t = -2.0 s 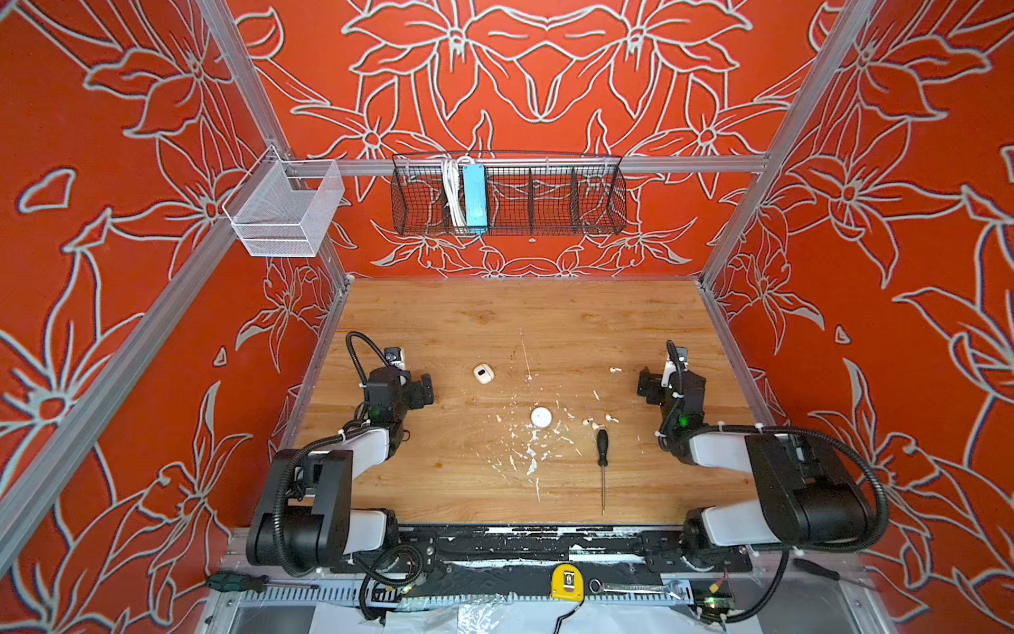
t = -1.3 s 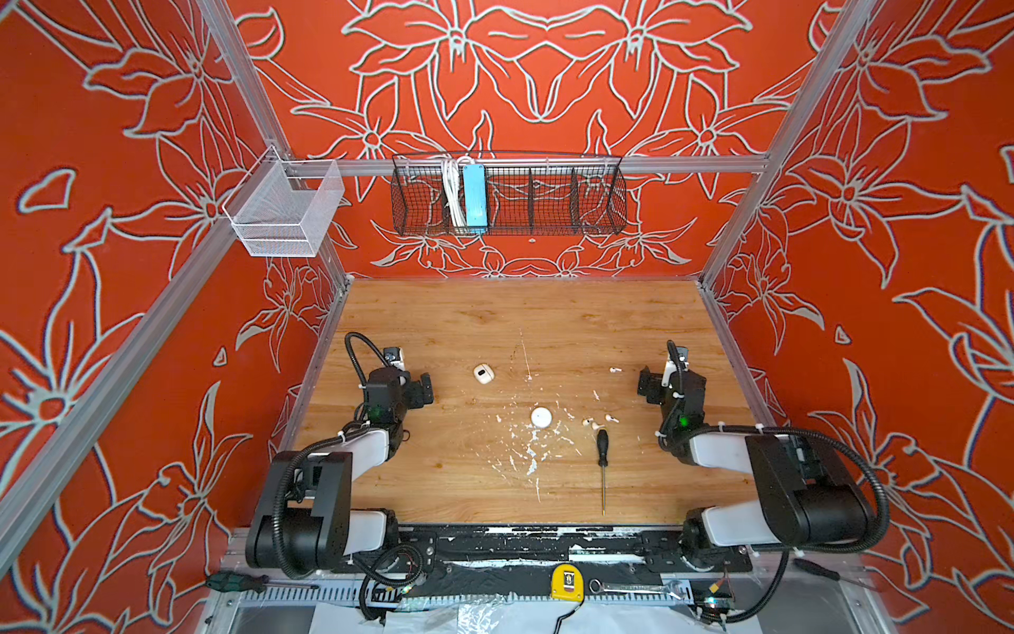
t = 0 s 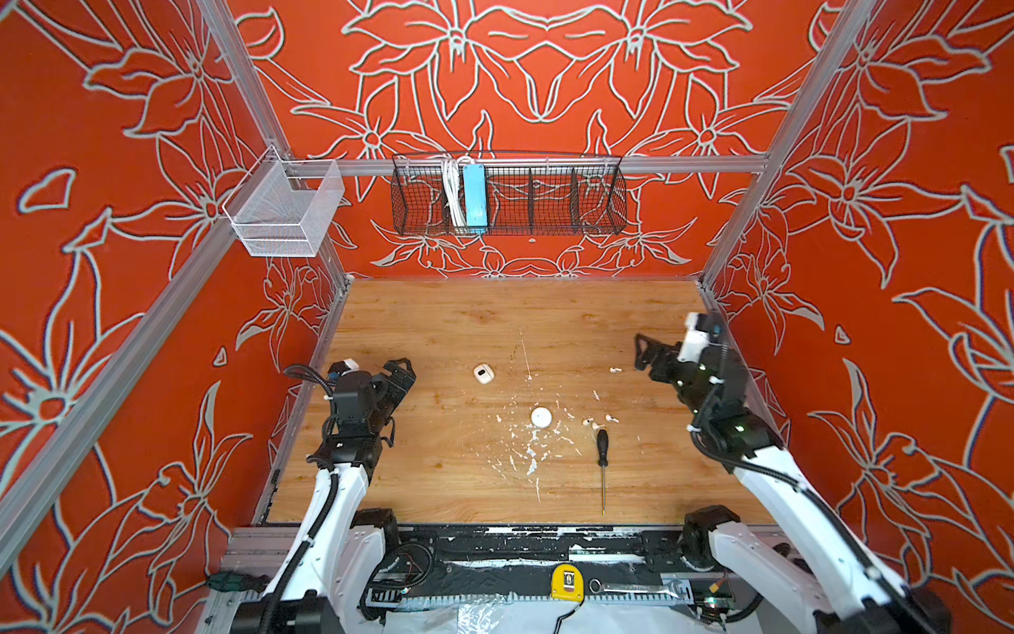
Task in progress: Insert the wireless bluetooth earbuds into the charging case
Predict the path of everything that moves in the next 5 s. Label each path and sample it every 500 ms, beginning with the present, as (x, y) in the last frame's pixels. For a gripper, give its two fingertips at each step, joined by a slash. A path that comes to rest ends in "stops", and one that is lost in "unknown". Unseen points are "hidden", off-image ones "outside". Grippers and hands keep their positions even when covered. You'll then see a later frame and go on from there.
white charging case: (483, 374) (483, 374) (483, 374) hidden hidden hidden hidden (540, 350) (555, 370) (552, 367) (554, 384)
left gripper: (402, 361)/(410, 380) (412, 350)/(420, 363) (415, 352)/(424, 366) (413, 352)/(424, 365) (411, 351)/(422, 363) (410, 349)/(421, 361) (413, 346)/(427, 356) (420, 339)/(441, 344) (444, 340)/(465, 340) (465, 350)/(476, 349) (494, 359)/(501, 360)
right gripper: (639, 368)/(639, 336) (535, 398)/(531, 372) (499, 390)/(490, 369) (485, 387)/(476, 368) (484, 385)/(477, 369) (485, 383)/(479, 369) (497, 377)/(496, 363) (527, 363)/(537, 348) (547, 379)/(563, 364) (544, 376)/(560, 362) (549, 393)/(562, 378)

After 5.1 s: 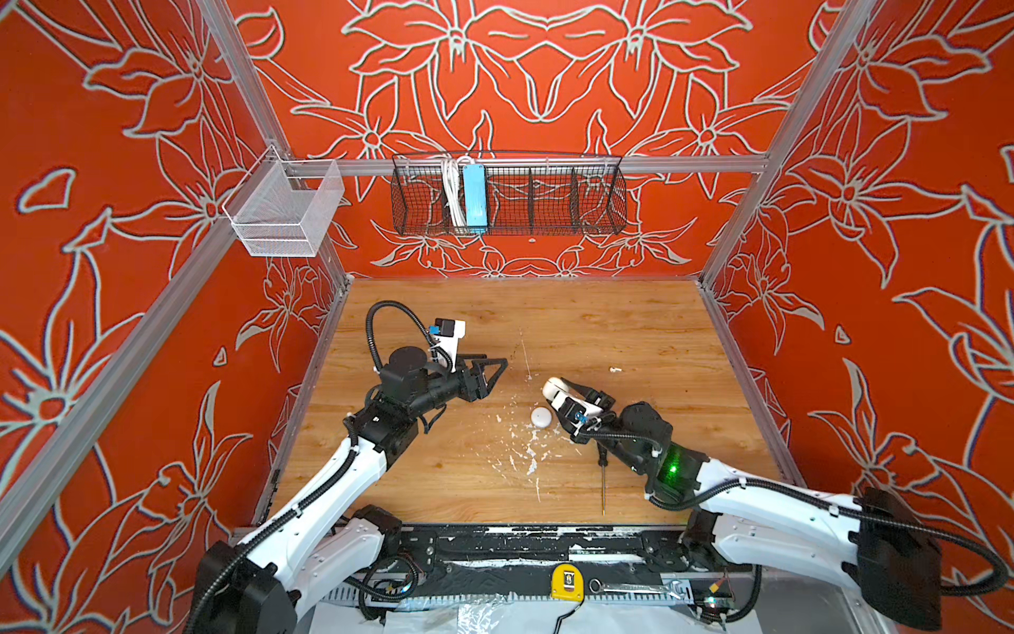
white charging case: (555, 388) (534, 379) (541, 383) (548, 387) (550, 388) (551, 388) (552, 388) (553, 388) (555, 390) (517, 403) (532, 420)
left gripper: (501, 361)/(507, 363) (485, 369)/(505, 384) (504, 371)/(520, 386) (524, 374)/(536, 389) (545, 382)/(555, 397) (553, 383)/(560, 396) (555, 386)/(561, 396) (555, 387)/(561, 396) (555, 388)/(561, 398) (513, 398)/(523, 411) (529, 420)/(534, 430)
right gripper: (550, 398)/(562, 382) (531, 390)/(540, 369) (538, 394)/(547, 374) (545, 397)/(555, 378) (547, 398)/(558, 379) (548, 398)/(558, 380) (549, 398)/(558, 380) (550, 399)/(559, 379) (542, 411)/(562, 371) (547, 404)/(580, 365) (547, 422)/(575, 376)

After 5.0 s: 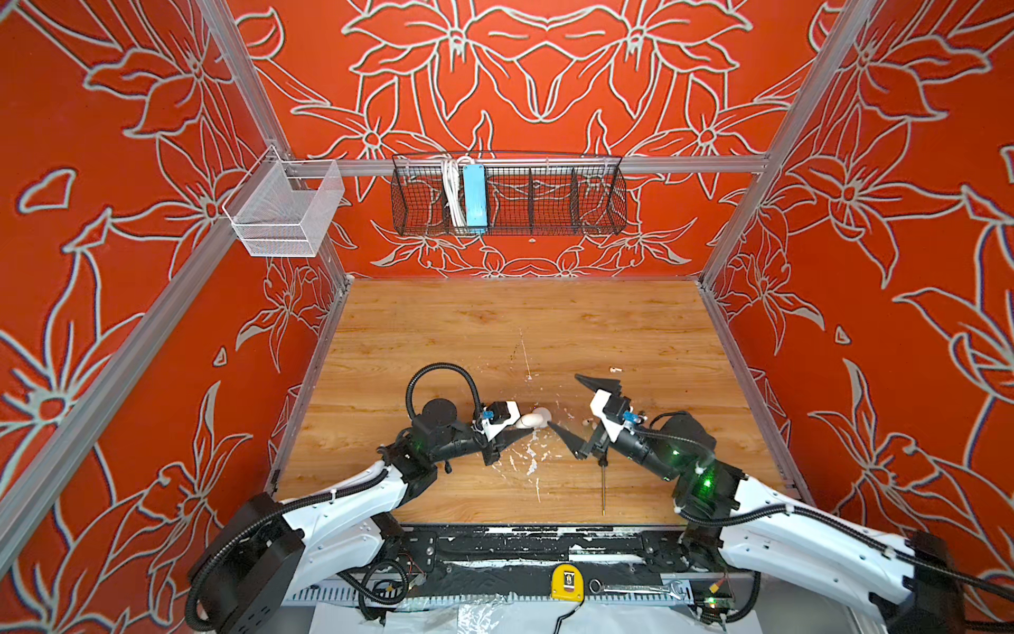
white charging case: (532, 420) (535, 429) (535, 430) (536, 434) (539, 437) (541, 441) (541, 438) (540, 432) (538, 427) stops
left gripper: (529, 420)/(534, 430) (532, 428)/(538, 438) (532, 428)/(539, 439) (533, 431)/(540, 442) (535, 435)/(542, 446) (538, 439)/(544, 450) (538, 437)/(544, 447) (536, 430)/(543, 440) (535, 425)/(541, 435) stops
right gripper: (547, 422)/(575, 376) (540, 445)/(558, 397) (539, 445)/(554, 399) (542, 438)/(556, 395) (546, 427)/(564, 389) (550, 416)/(572, 383) (548, 419)/(569, 385) (543, 429)/(558, 392) (539, 435)/(550, 397) (537, 431)/(548, 399) (543, 417)/(559, 393)

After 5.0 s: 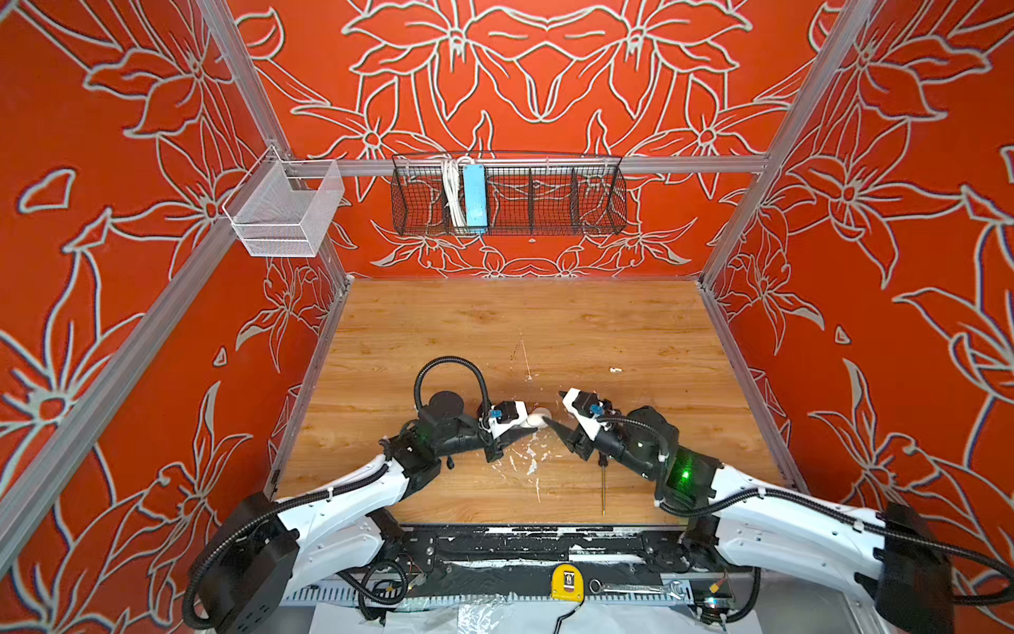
white charging case: (535, 422) (539, 428) (539, 426) (537, 426) (538, 437) (539, 444) (540, 444) (542, 442) (538, 440) (536, 427) (528, 415)
left gripper: (532, 418)/(539, 428) (535, 425)/(542, 436) (535, 425)/(542, 434) (534, 425)/(539, 434) (536, 435)/(540, 445) (537, 443)/(541, 453) (537, 444)/(542, 455) (537, 444)/(543, 455) (537, 441)/(543, 452) (533, 429)/(539, 440) (526, 417)/(532, 428)
right gripper: (543, 417)/(559, 393) (555, 415)/(574, 384) (540, 429)/(554, 394) (536, 434)/(541, 411) (537, 446)/(542, 425) (541, 450)/(546, 428) (546, 442)/(553, 418) (544, 441)/(552, 416) (546, 431)/(561, 402) (553, 422)/(583, 392) (565, 413)/(592, 390)

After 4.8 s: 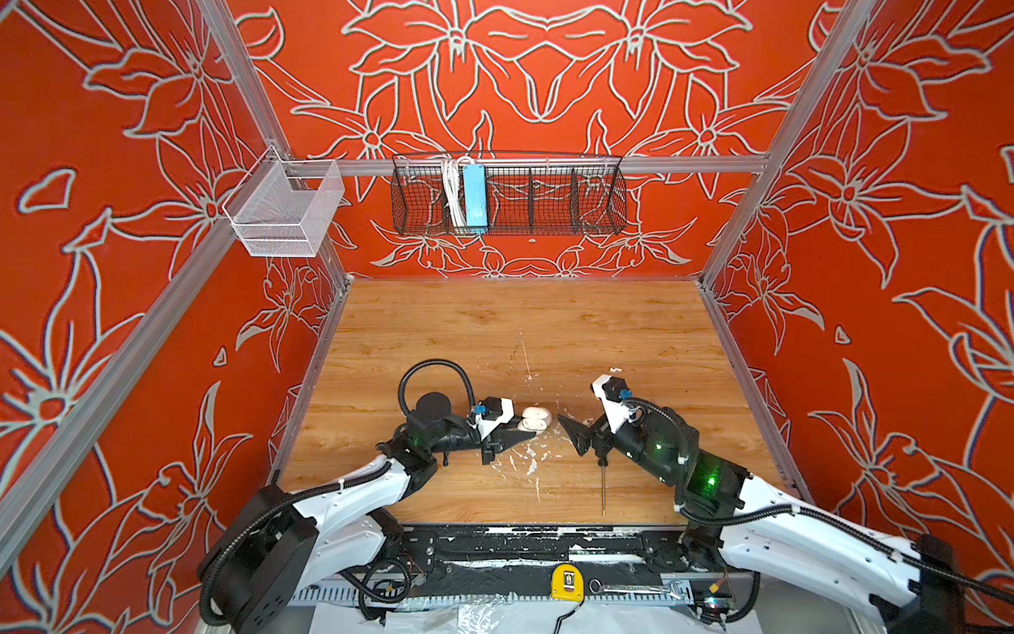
white charging case: (534, 420) (519, 407) (517, 404) (515, 403) (517, 404) stops
left gripper: (531, 422)/(537, 433) (519, 410)/(525, 421) stops
right gripper: (558, 417)/(596, 387) (577, 406)/(587, 396) (579, 414)/(583, 403) (580, 423)/(580, 411) (575, 423)/(574, 410) (571, 419)/(569, 407) (571, 417)/(569, 404) (567, 419)/(565, 406) (564, 423)/(562, 410) stops

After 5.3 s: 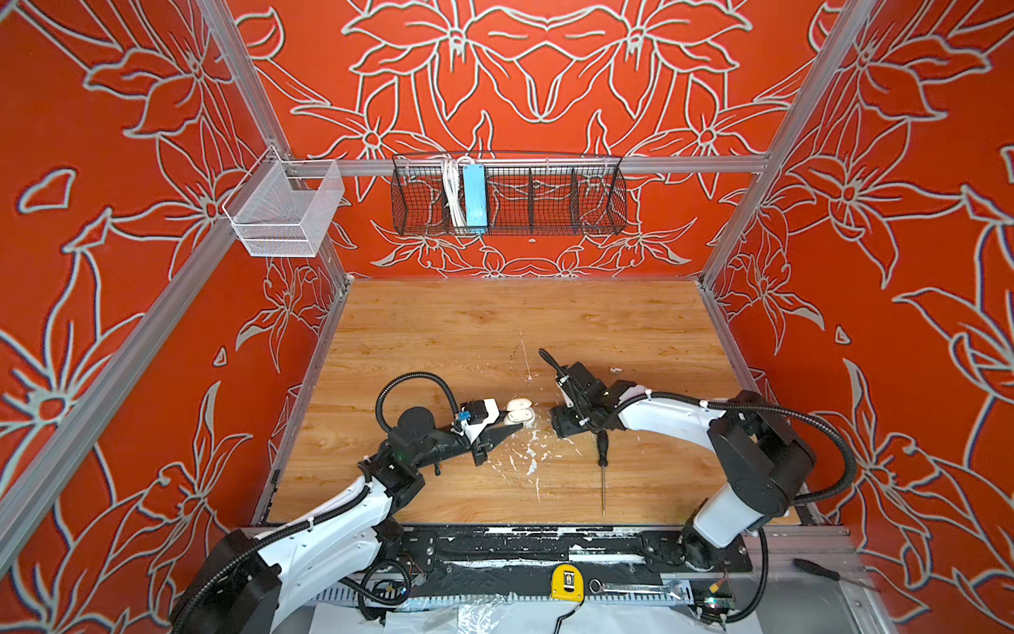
right gripper: (561, 423)/(559, 412) (563, 421)/(562, 411) (565, 420)/(564, 411) (566, 418)/(566, 410) (567, 416)/(567, 409) (567, 414)/(567, 407) (557, 389)/(560, 384) (532, 369)/(537, 365) (523, 378)/(530, 373) (526, 398)/(534, 391) (523, 413)/(530, 405)

